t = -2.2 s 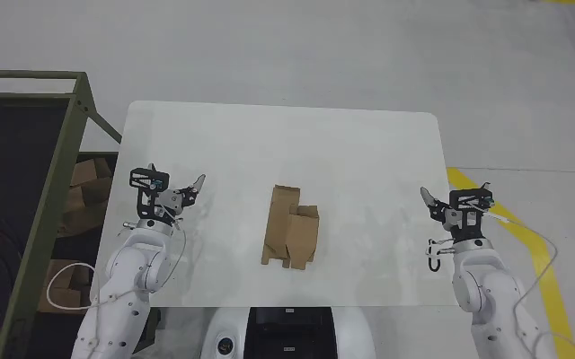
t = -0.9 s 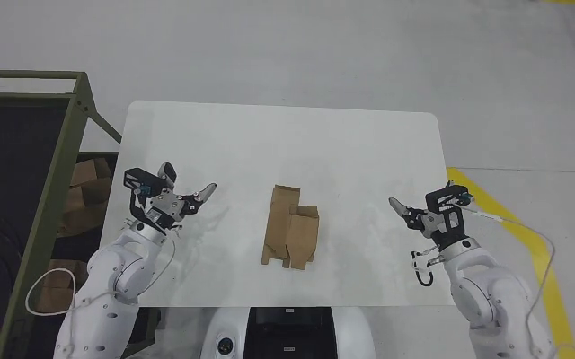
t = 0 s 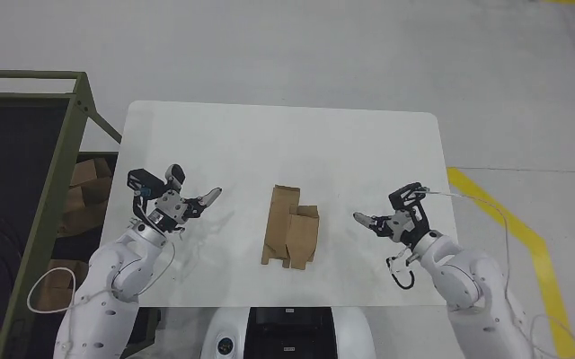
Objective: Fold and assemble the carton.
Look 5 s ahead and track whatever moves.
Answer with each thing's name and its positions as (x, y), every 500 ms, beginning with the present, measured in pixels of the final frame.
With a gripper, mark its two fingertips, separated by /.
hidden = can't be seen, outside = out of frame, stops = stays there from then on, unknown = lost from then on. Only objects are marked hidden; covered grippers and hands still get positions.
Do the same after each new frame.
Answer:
brown cardboard carton: (290, 229) (290, 229) (290, 229) (290, 229) (290, 229) (290, 229) (290, 229) (291, 227) (293, 224) (295, 221) (298, 218)
left gripper: (221, 188)/(176, 165) (223, 190)/(179, 166) (226, 191)/(181, 166) (226, 198)/(189, 171) (226, 206)/(195, 178) (226, 206)/(195, 179) (227, 208)/(195, 179) (227, 209)/(196, 179) (228, 211)/(198, 180) (228, 213)/(200, 181) (236, 221)/(212, 185)
right gripper: (353, 215)/(398, 195) (344, 227)/(384, 201) (335, 239)/(369, 207) (324, 242)/(355, 216) (314, 244)/(340, 223) (303, 239)/(325, 225) (300, 235)/(310, 230) (303, 232)/(307, 231) (308, 229)/(312, 228) (314, 226)/(317, 225) (319, 224)/(322, 223)

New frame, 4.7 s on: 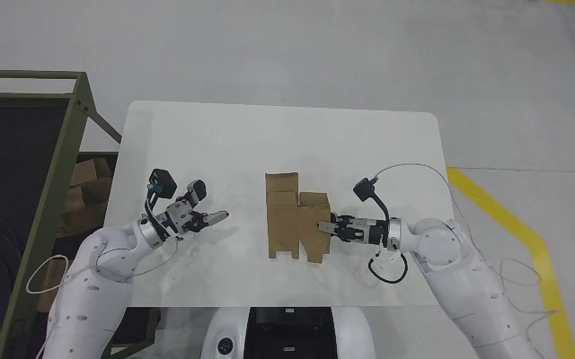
brown cardboard carton: (296, 220) (300, 216) (295, 220) (290, 220) (288, 220) (287, 221) (287, 216) (284, 206) (284, 206) (286, 207) (288, 208)
left gripper: (228, 214)/(200, 181) (242, 226)/(220, 188) (254, 232)/(239, 191) (262, 234)/(254, 197) (268, 229)/(262, 210) (273, 223)/(270, 223) (274, 220)/(271, 221) (270, 211)/(269, 213) (270, 211)/(269, 213) (273, 213)/(271, 215) (276, 215)/(274, 216)
right gripper: (316, 225)/(319, 224) (322, 223)/(324, 222) (319, 225)/(322, 224) (314, 225)/(317, 224) (313, 226)/(315, 225) (311, 226)/(314, 225) (311, 227)/(316, 219) (337, 233)/(336, 209) stops

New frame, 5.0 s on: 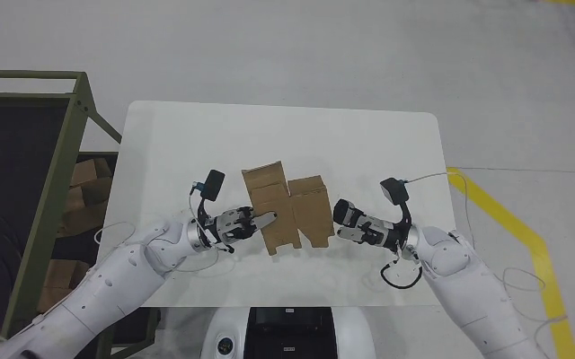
brown cardboard carton: (288, 208) (288, 203) (286, 193) (292, 189) (293, 188) (293, 187) (297, 188) stops
left gripper: (276, 215)/(274, 216) (276, 210)/(274, 211) (275, 200)/(273, 202) (279, 196)/(278, 197) (281, 195)/(279, 197) (281, 195)/(277, 193) (264, 192)/(263, 177) (250, 185)/(252, 162) (261, 176)/(257, 163) (262, 173)/(259, 164) (263, 171)/(260, 165)
right gripper: (337, 232)/(336, 208) (342, 233)/(340, 208) (342, 235)/(340, 209) (332, 226)/(333, 205) (326, 217)/(328, 210) (323, 212)/(325, 211) (327, 213)/(328, 213) (329, 217)/(331, 216) stops

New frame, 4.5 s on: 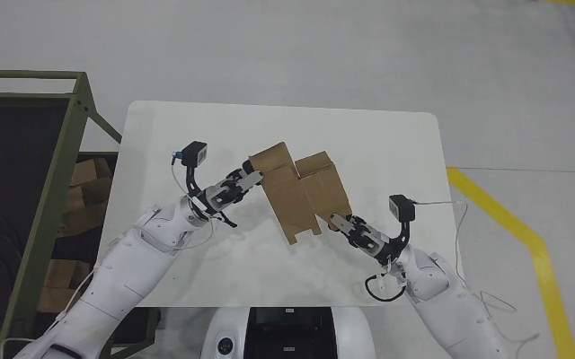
brown cardboard carton: (300, 191) (298, 192) (296, 193) (294, 194) (296, 195) (297, 196) (300, 197) (300, 196) (296, 192) (291, 187) (289, 184)
left gripper: (262, 173)/(259, 164) (263, 171)/(260, 165) (264, 168)/(261, 165) (264, 166)/(262, 165) (267, 167)/(265, 166) (270, 168)/(269, 167) (275, 169)/(273, 168) (279, 166)/(277, 165) (273, 161)/(271, 160) (267, 156)/(265, 155) (265, 152)/(263, 152)
right gripper: (331, 215)/(332, 215) (331, 219)/(333, 212) (331, 222)/(334, 209) (332, 225)/(334, 206) (341, 233)/(349, 204) (350, 241)/(363, 202) (327, 239)/(352, 197) (310, 254)/(337, 203) (323, 257)/(343, 208) (335, 260)/(349, 213) (337, 261)/(346, 215)

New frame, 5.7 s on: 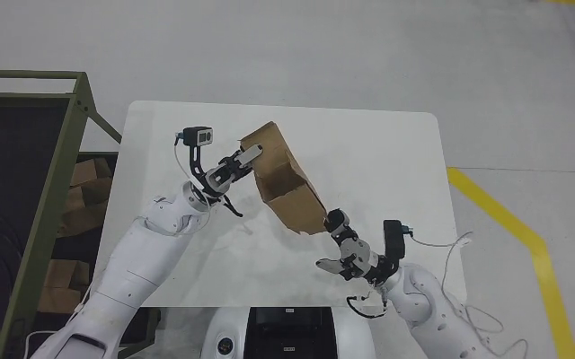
brown cardboard carton: (285, 179) (286, 180) (285, 180) (285, 181) (307, 195) (307, 216) (303, 229) (307, 234) (305, 238) stops
left gripper: (261, 146)/(260, 147) (262, 146)/(261, 147) (261, 146)/(259, 147) (261, 146)/(260, 147) (235, 154)/(246, 141) (237, 179)/(251, 155) (250, 206)/(260, 173) (253, 226)/(262, 187) (261, 240)/(270, 197) (267, 252)/(276, 209) (269, 261)/(281, 218)
right gripper: (315, 263)/(332, 214) (305, 244)/(321, 220) (306, 237)/(314, 226) (308, 233)/(313, 227) (322, 236)/(327, 229) (324, 251)/(330, 242) (324, 261)/(331, 250) (330, 263)/(337, 250) (326, 266)/(332, 253) (322, 268)/(329, 256) (322, 267)/(328, 256)

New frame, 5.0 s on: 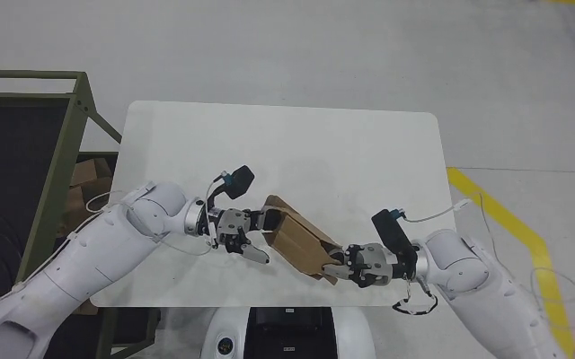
brown cardboard carton: (302, 240) (299, 243) (296, 242) (296, 241) (296, 240) (293, 240) (290, 240) (288, 239) (287, 237) stops
left gripper: (269, 261)/(281, 218) (270, 265)/(282, 223) (271, 268)/(280, 223) (270, 272)/(280, 225) (270, 273)/(279, 226) (273, 270)/(278, 228) (278, 263)/(277, 232) (281, 256)/(276, 233) (282, 249)/(275, 230) (283, 242)/(274, 228) (283, 238)/(273, 226)
right gripper: (322, 267)/(328, 256) (319, 272)/(325, 258) (316, 272)/(323, 258) (317, 268)/(323, 256) (319, 264)/(326, 252) (321, 263)/(327, 251) (323, 263)/(329, 251) (324, 265)/(330, 249) (326, 271)/(329, 244) (328, 277)/(329, 240) (330, 281)/(329, 237)

